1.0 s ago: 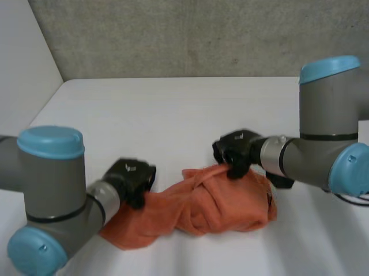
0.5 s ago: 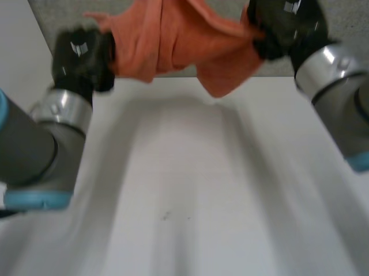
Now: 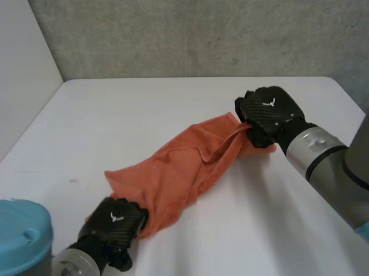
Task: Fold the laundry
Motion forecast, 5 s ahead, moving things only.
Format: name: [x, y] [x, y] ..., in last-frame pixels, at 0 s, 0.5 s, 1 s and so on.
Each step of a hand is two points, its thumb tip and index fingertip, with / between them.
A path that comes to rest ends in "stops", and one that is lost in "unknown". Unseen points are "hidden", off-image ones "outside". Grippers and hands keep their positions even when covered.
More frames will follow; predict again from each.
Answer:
orange towel: [179, 170] [183, 172] [185, 172] [195, 78] [199, 98] [194, 147] [190, 152] [188, 152] [192, 155] [198, 166] [194, 40]
left robot hand: [126, 266]/[144, 222] [147, 206]/[165, 162] [160, 171]/[168, 151] outside [119, 172]/[129, 150] [114, 181]/[125, 152] [104, 198]/[117, 167] [108, 199]/[118, 177] [105, 194]/[115, 176] [97, 196]/[107, 179] outside
right robot hand: [251, 133]/[242, 119] [245, 102]/[236, 86] [242, 91]/[232, 76] outside [267, 162]/[257, 144] [267, 168]/[255, 148] [268, 167]/[258, 150] [272, 166]/[264, 151] [281, 176]/[271, 161] [298, 202]/[282, 185] outside

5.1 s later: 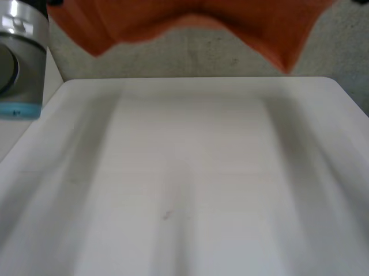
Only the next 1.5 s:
orange towel: [193, 9] [187, 141] [190, 137] [191, 139]
left robot hand: outside [98, 170]/[107, 148] [88, 172]/[98, 146] [89, 171]/[99, 145]
right robot hand: outside [288, 170]/[278, 153] [303, 171]/[292, 141] [304, 166]/[296, 148]

